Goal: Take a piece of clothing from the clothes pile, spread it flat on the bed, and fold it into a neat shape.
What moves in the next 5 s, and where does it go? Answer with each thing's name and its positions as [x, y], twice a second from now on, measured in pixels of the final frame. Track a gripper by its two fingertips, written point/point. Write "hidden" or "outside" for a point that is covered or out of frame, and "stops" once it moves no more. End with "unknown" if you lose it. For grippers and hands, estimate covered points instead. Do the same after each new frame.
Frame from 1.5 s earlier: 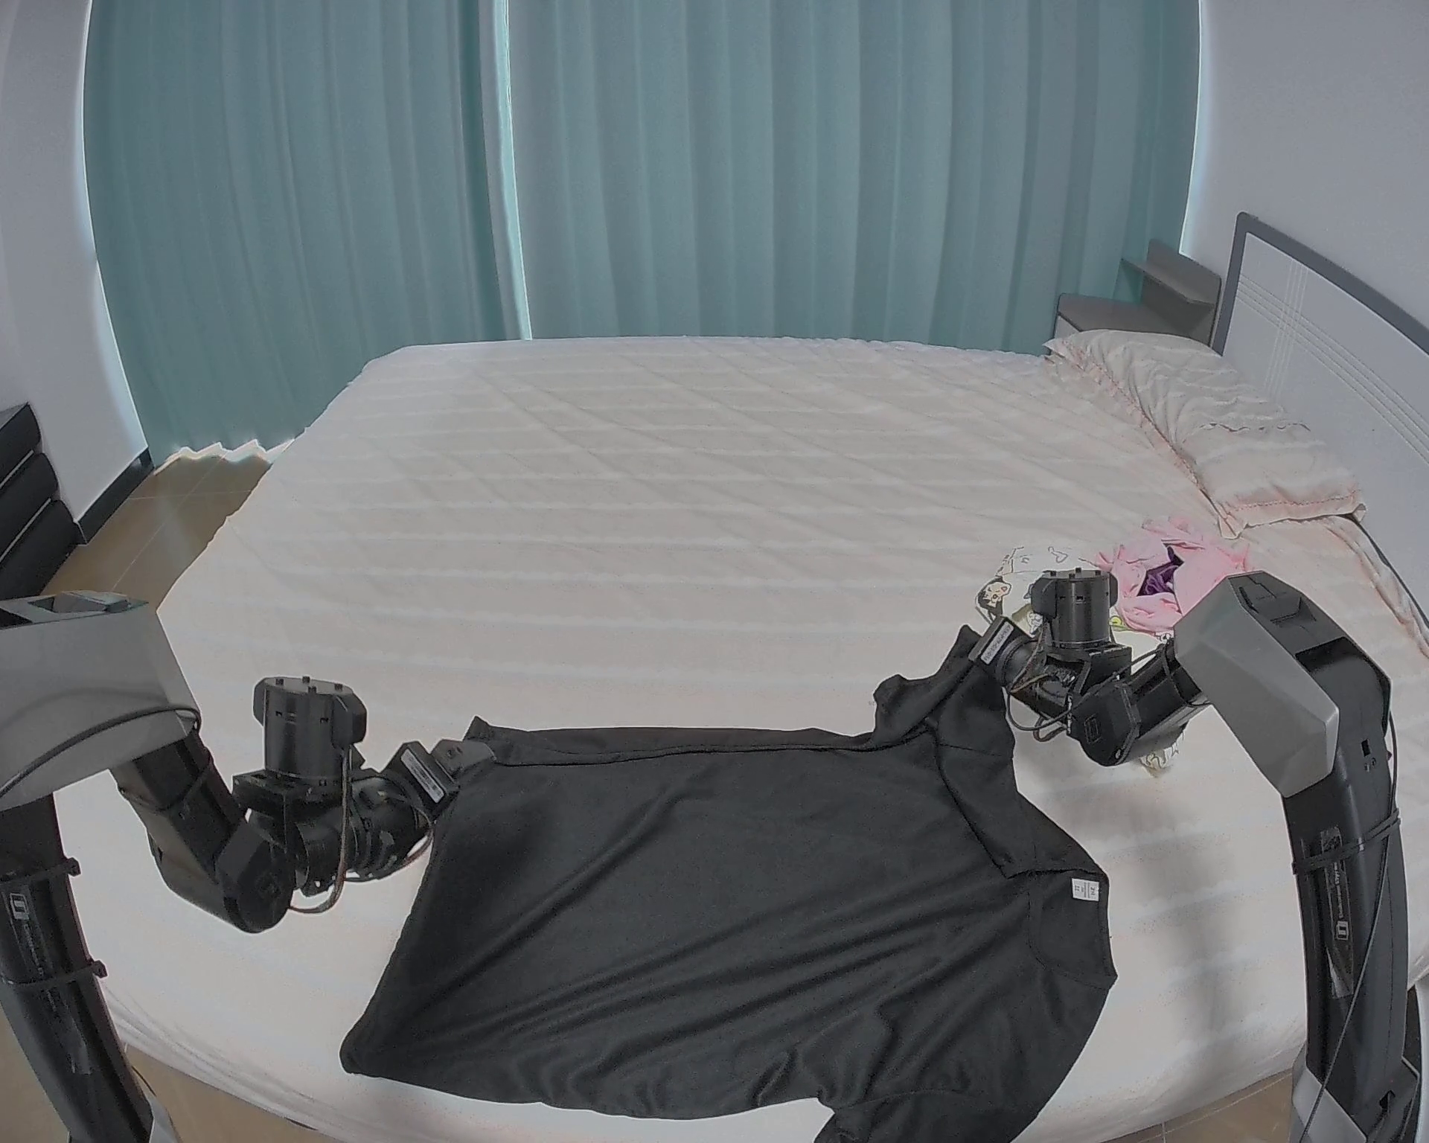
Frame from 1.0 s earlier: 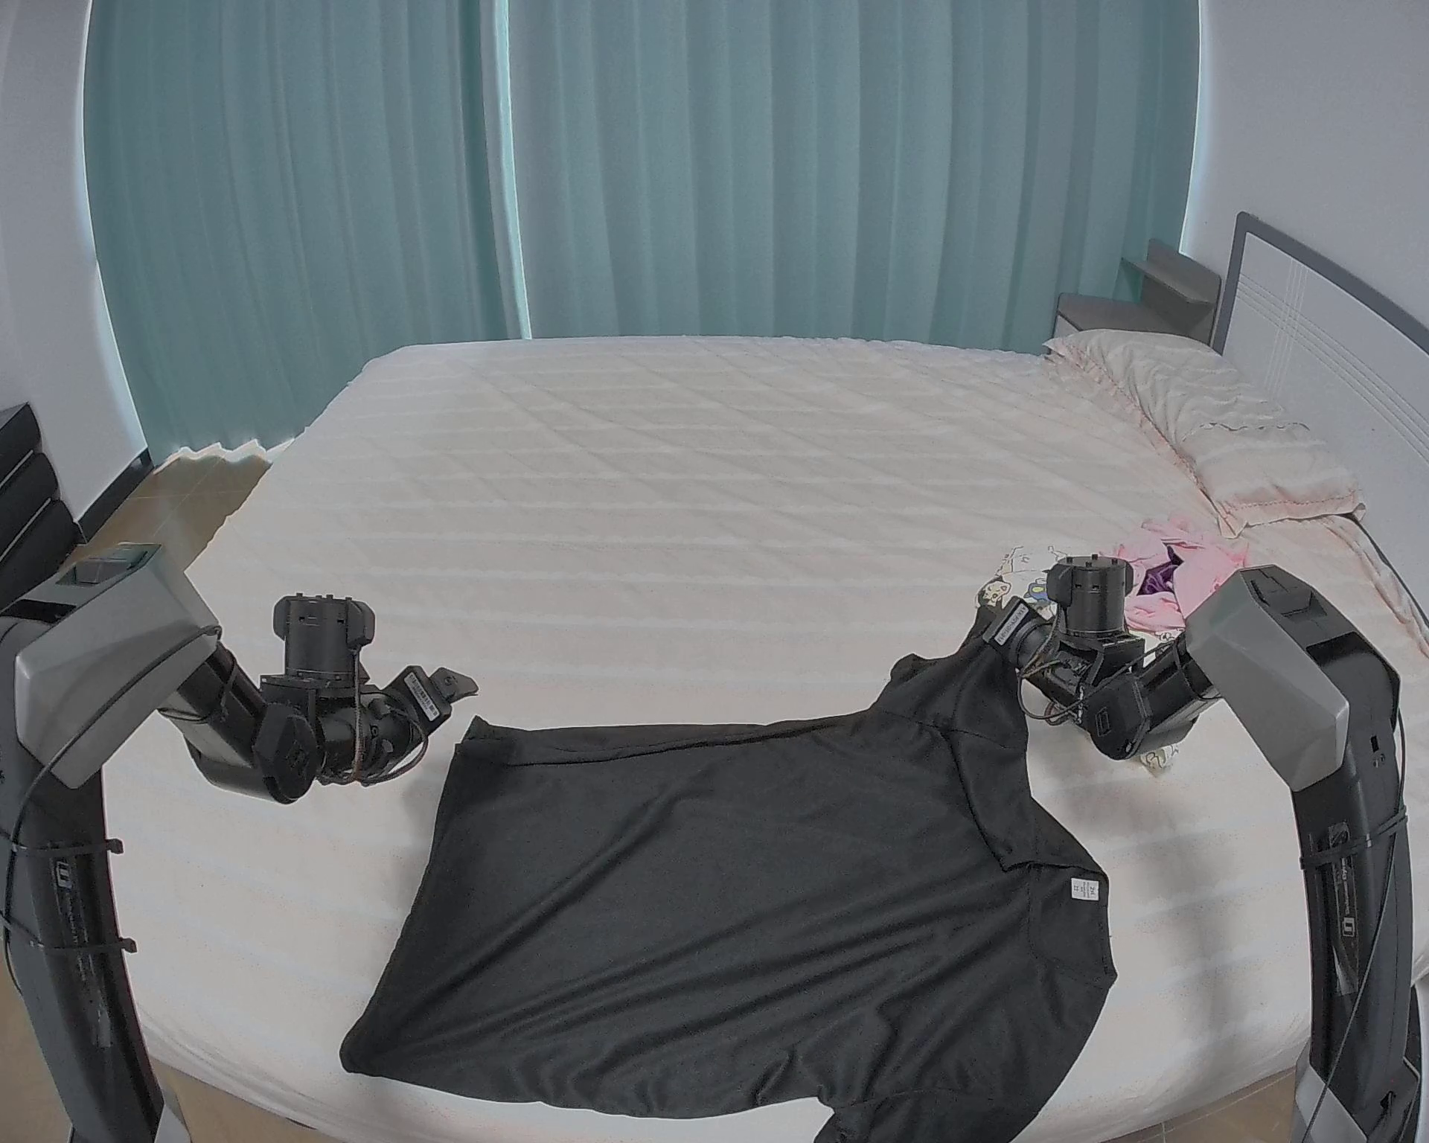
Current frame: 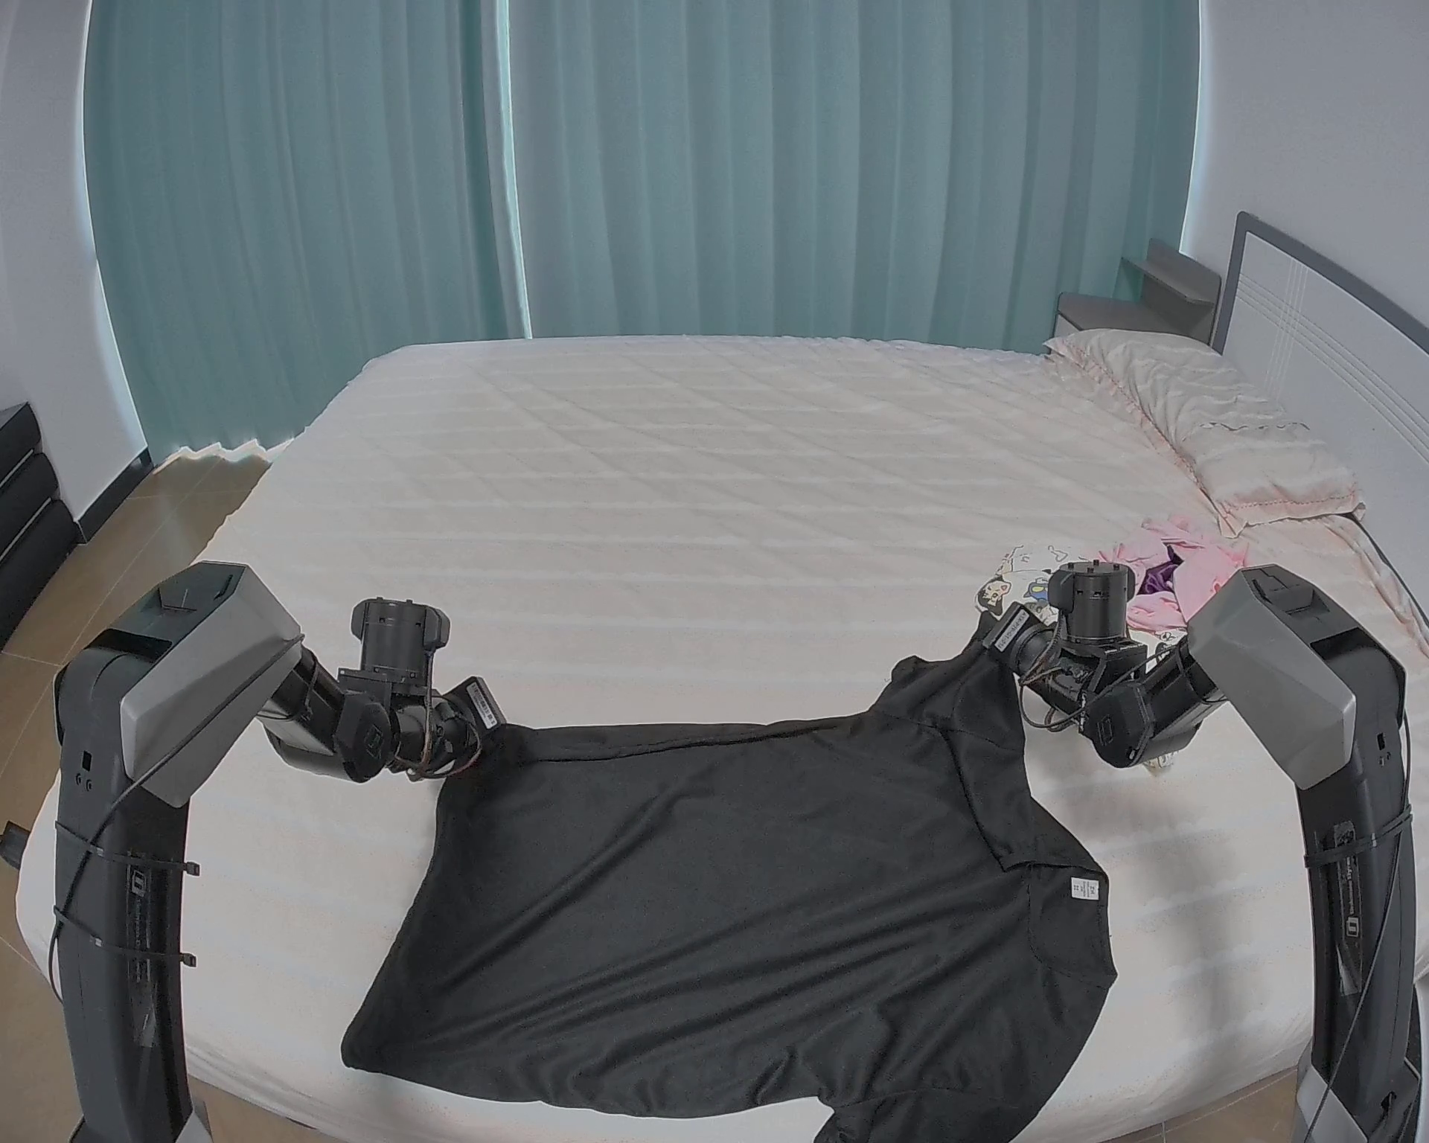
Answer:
black T-shirt: [766, 911] [753, 902] [740, 894] [735, 891] [735, 891] [735, 889] [737, 886] [737, 887] [737, 888] [737, 888] [735, 863]
robot's left gripper: [480, 730]/[484, 727] [431, 655]/[435, 653] [429, 679]/[443, 668] [397, 713]/[454, 654] [398, 784]/[447, 713] [408, 806]/[453, 730] [412, 810]/[467, 747] [421, 840]/[483, 788] [424, 851]/[488, 804] [434, 880]/[503, 837] [393, 932]/[465, 896]
robot's right gripper: [1004, 634]/[1007, 637] [1024, 589]/[1027, 591] [1006, 589]/[1028, 610] [989, 633]/[1045, 682] [966, 692]/[1028, 732] [976, 721]/[980, 724] [995, 662]/[999, 665] [986, 649]/[1044, 689] [1009, 699]/[1069, 741] [1042, 743]/[1093, 806] [1052, 760]/[1098, 826]

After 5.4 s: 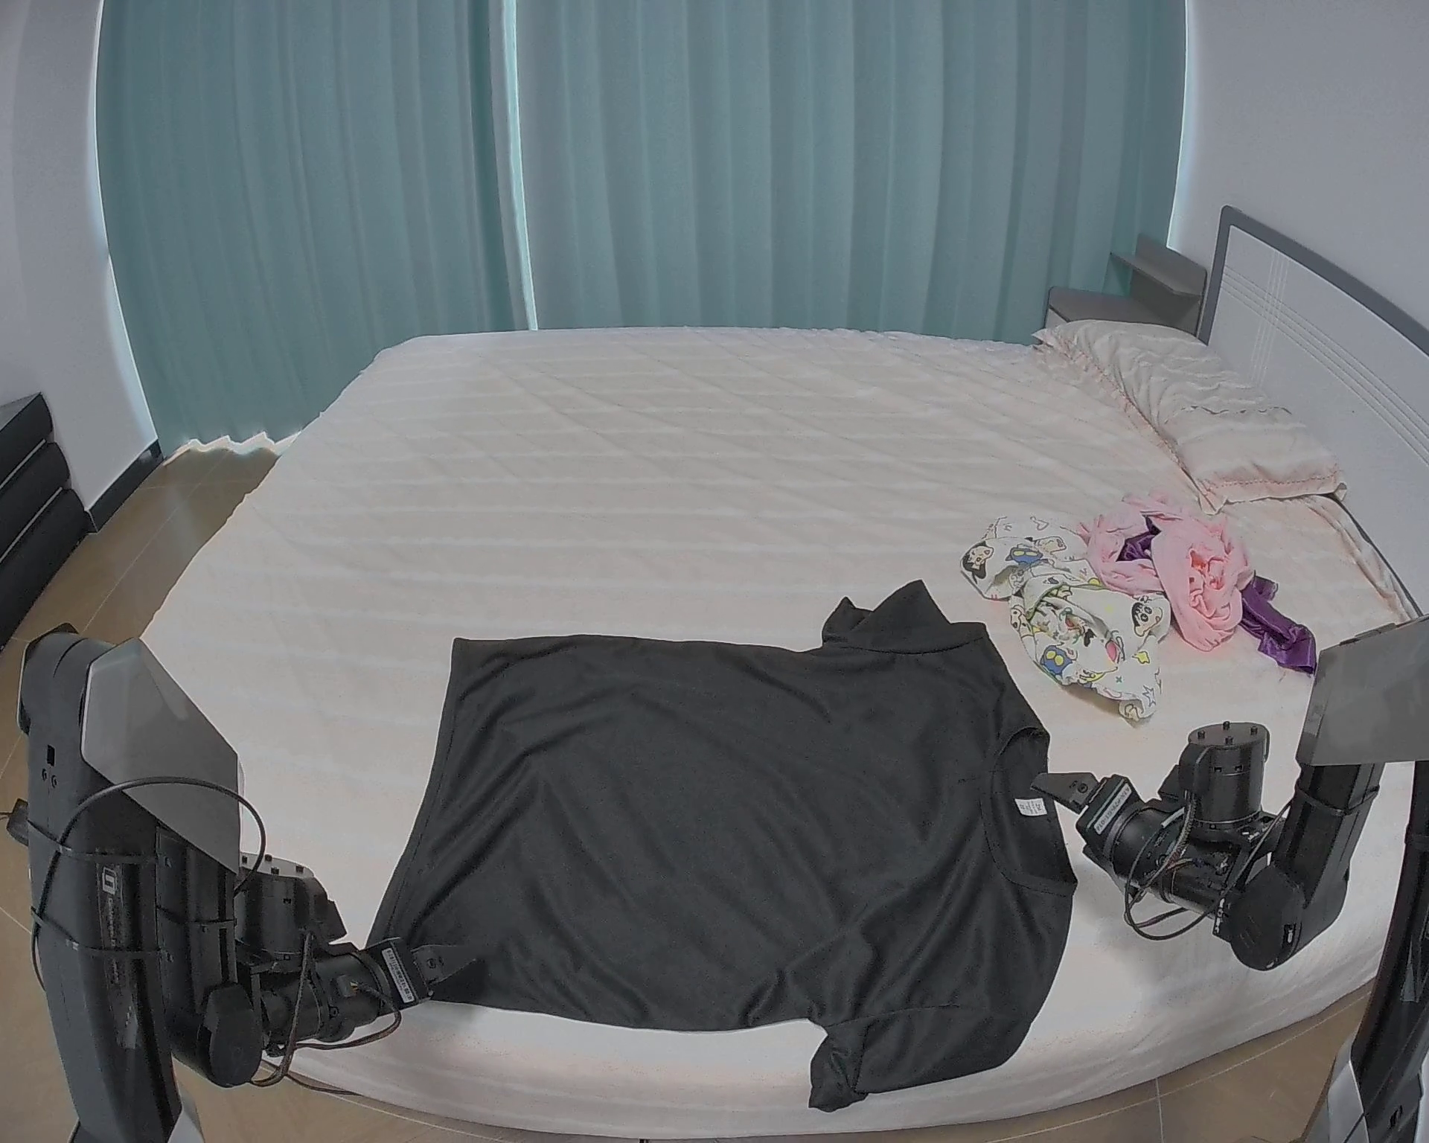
black T-shirt: [737, 833] [737, 828] [735, 815] [735, 804] [735, 804] [735, 804] [735, 804] [735, 804] [731, 796] [727, 787] [723, 779]
robot's left gripper: [389, 984]/[466, 955] [366, 950]/[439, 908] [359, 951]/[434, 913] [354, 953]/[431, 915] [372, 944]/[444, 900] [395, 927]/[400, 924] [399, 930]/[404, 927] [402, 935]/[407, 932] stops
robot's right gripper: [1040, 781]/[1087, 846] [1039, 785]/[1086, 849] [1036, 790]/[1085, 854] [1026, 796]/[1076, 858] [1018, 801]/[1068, 862] [994, 839]/[1052, 892] [1000, 874]/[1065, 916] [1002, 863]/[1066, 904] [1039, 830]/[1042, 832] [1039, 752]/[1043, 755] [1016, 705]/[1067, 755]

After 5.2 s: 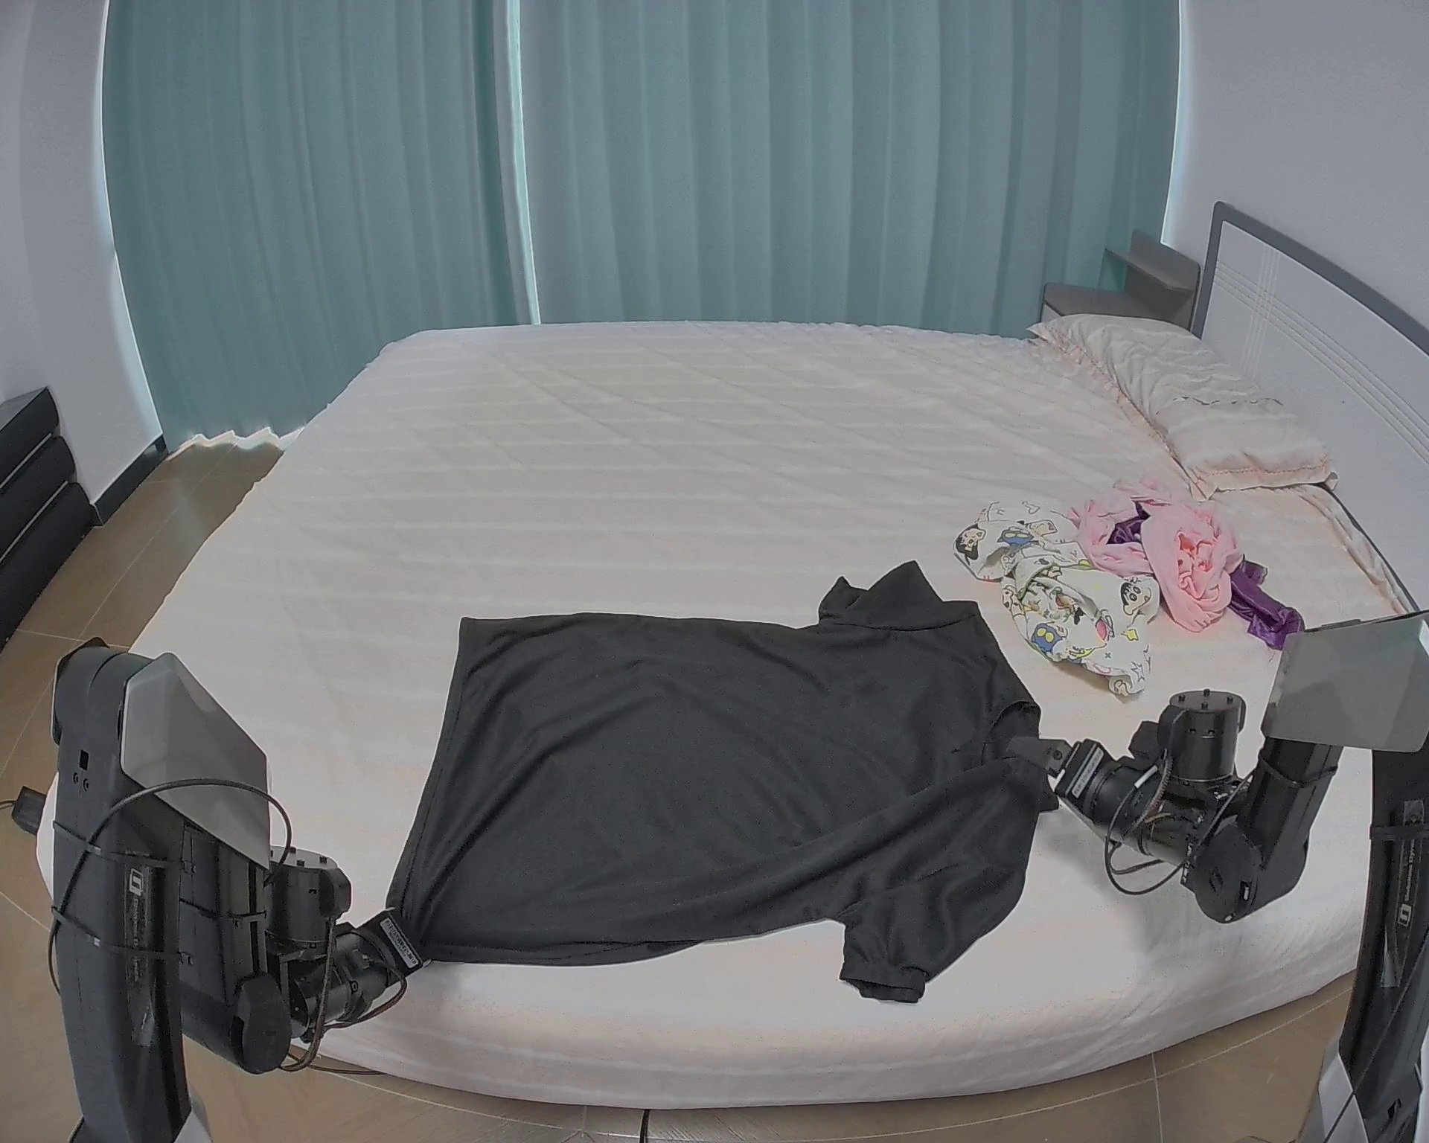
robot's right gripper: [1016, 741]/[1066, 790] [972, 839]/[1035, 862] [1005, 819]/[1009, 821] [1036, 781]/[1039, 783] [1085, 777]/[1087, 779] [1080, 724]/[1082, 726] [1001, 676]/[1059, 715] [975, 768]/[1032, 799] [962, 833]/[978, 839] [993, 785]/[997, 786] [1036, 791]/[1039, 793]

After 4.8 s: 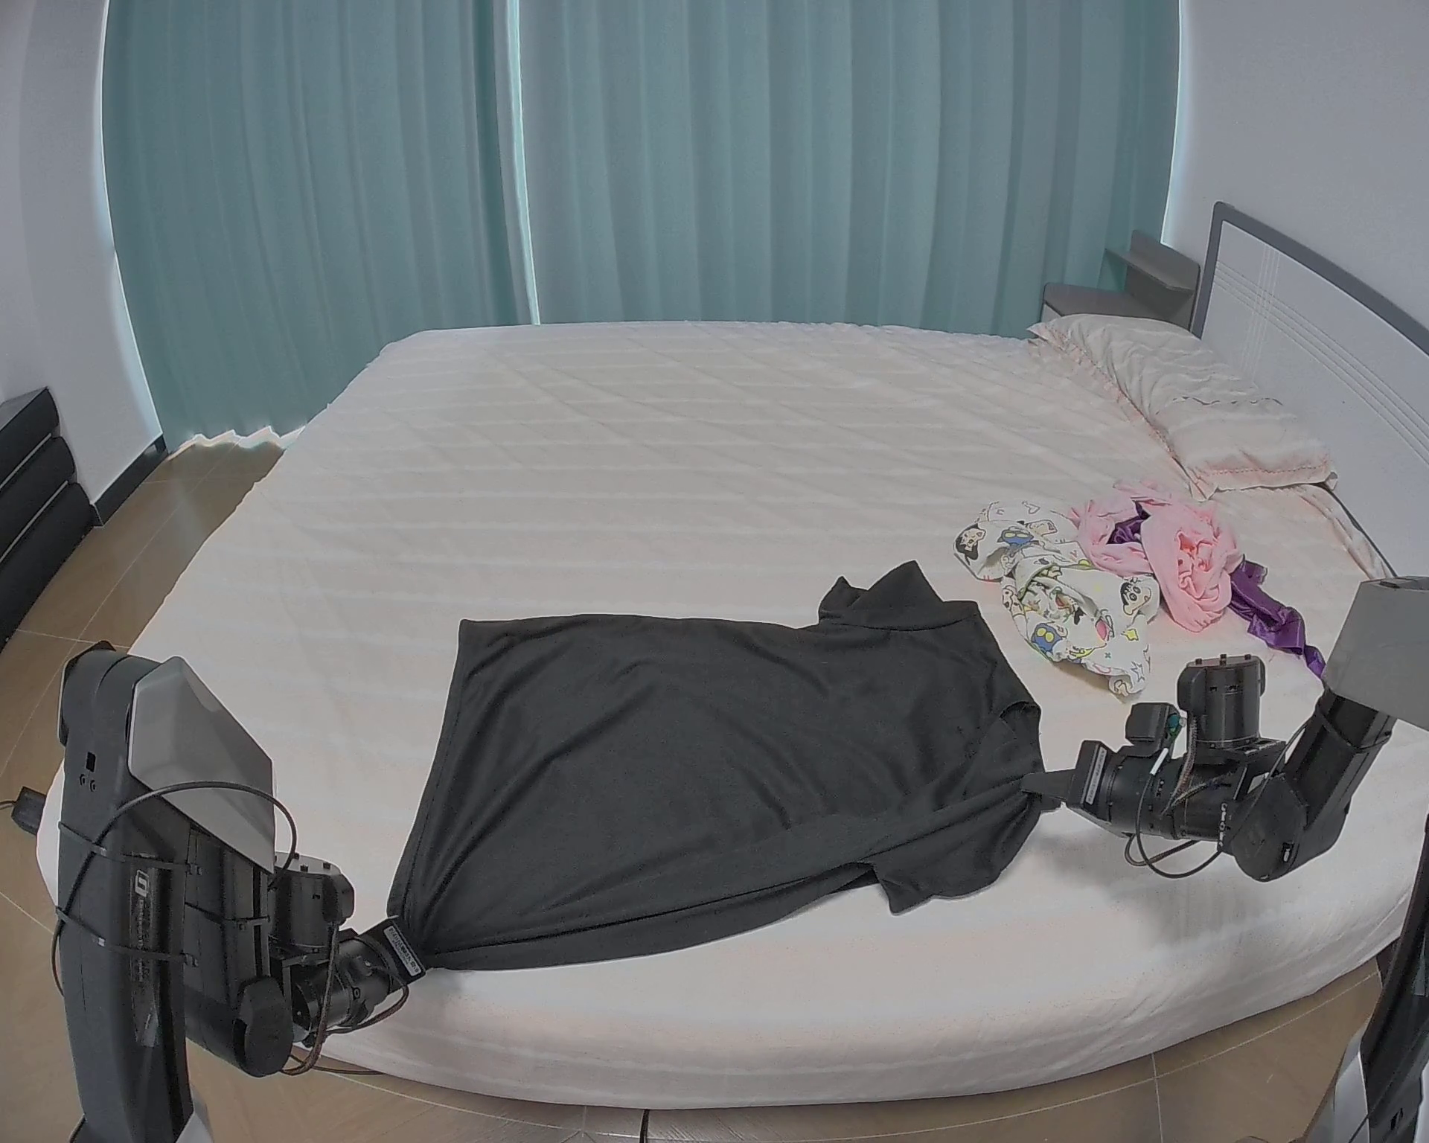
black T-shirt: [719, 770] [717, 770] [710, 768] [710, 768] [710, 768] [713, 769] [717, 771] [725, 778] [734, 796] [736, 814] [735, 837]
robot's left gripper: [407, 953]/[412, 950] [408, 953]/[413, 950] [408, 953]/[413, 950] [408, 953]/[413, 950] [408, 953]/[413, 950] [408, 953]/[413, 950] [408, 953]/[413, 950] [404, 945]/[409, 942] [378, 917]/[384, 914] [366, 929]/[373, 928] [348, 951]/[355, 950]
robot's right gripper: [1027, 780]/[1030, 781] [1023, 769]/[1026, 771] [977, 729]/[1000, 742] [975, 736]/[1028, 770] [963, 806]/[1020, 812] [942, 813]/[997, 815] [986, 846]/[989, 847] [1035, 914]/[1038, 914] [1071, 967]/[1075, 968] [1095, 1007]/[1099, 1007] [1127, 1046]/[1132, 1046]

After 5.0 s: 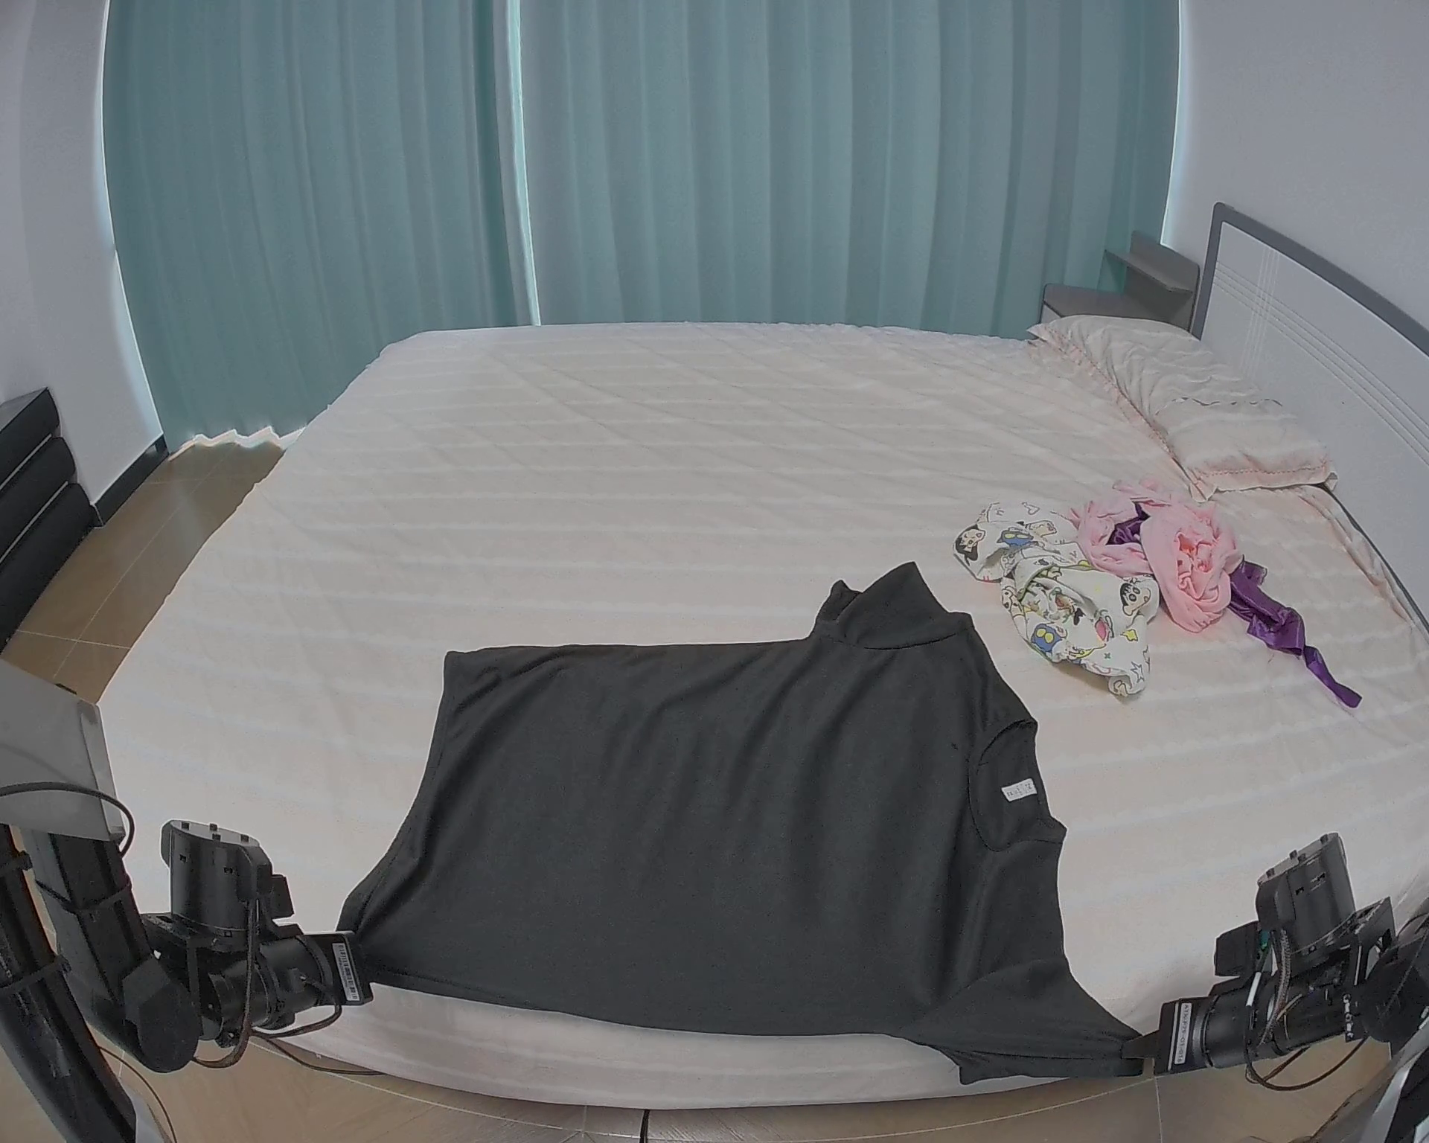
black T-shirt: [735, 837] [735, 866] [735, 844] [736, 825] [738, 807] stops
robot's left gripper: [348, 951]/[355, 950] [341, 1001]/[348, 1002] [338, 972]/[345, 972] [347, 876]/[353, 875] [367, 828]/[374, 826] [398, 810]/[405, 808] [404, 813]/[433, 806] [377, 830]/[460, 797] [385, 908]/[453, 843] [388, 922]/[453, 857] [388, 931]/[454, 867]
robot's right gripper: [1127, 1046]/[1132, 1046] [1147, 1063]/[1151, 1062] [1153, 980]/[1157, 981] [1125, 886]/[1130, 887] [1108, 815]/[1113, 816] [1084, 808]/[1088, 809] [1059, 795]/[1072, 801] [1022, 734]/[1076, 805] [992, 758]/[1043, 836] [969, 772]/[1024, 843] [1005, 806]/[1008, 810]

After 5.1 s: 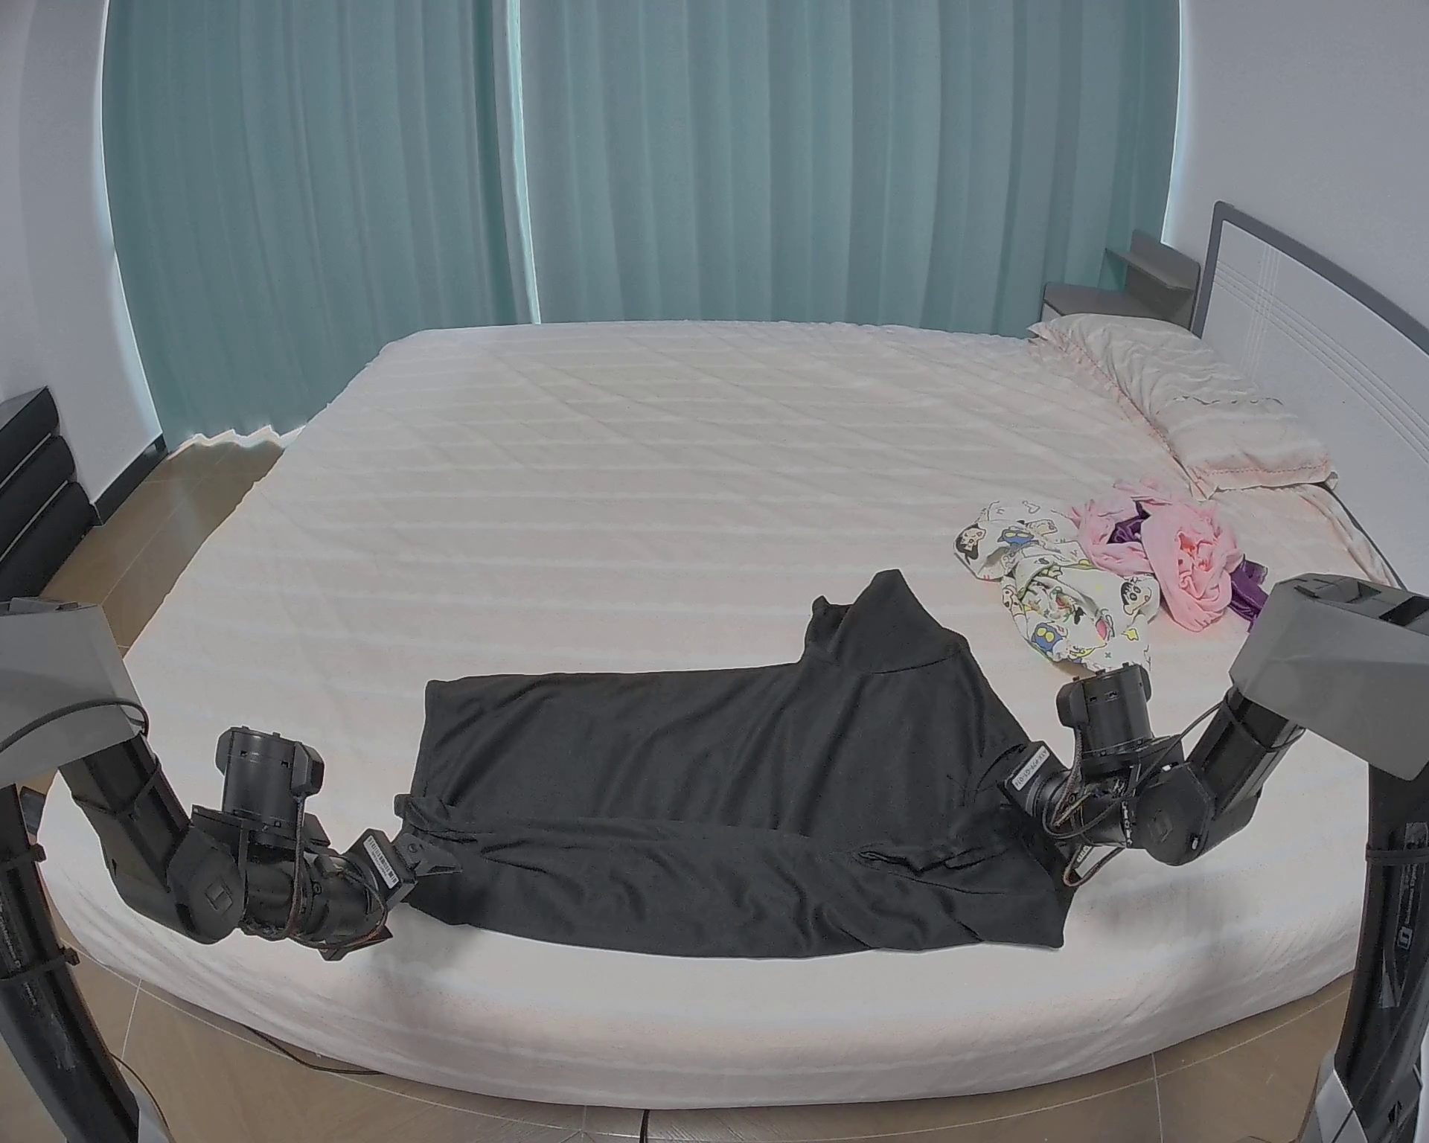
robot's right gripper: [1007, 801]/[1010, 805] [1018, 782]/[1029, 794] [971, 765]/[1033, 829] [964, 782]/[1026, 843] [1000, 809]/[1003, 812] [1014, 794]/[1017, 797] [973, 775]/[1037, 835] [984, 786]/[1018, 818] [1015, 802]/[1019, 805] [1026, 795]/[1030, 798] [1028, 761]/[1032, 764]

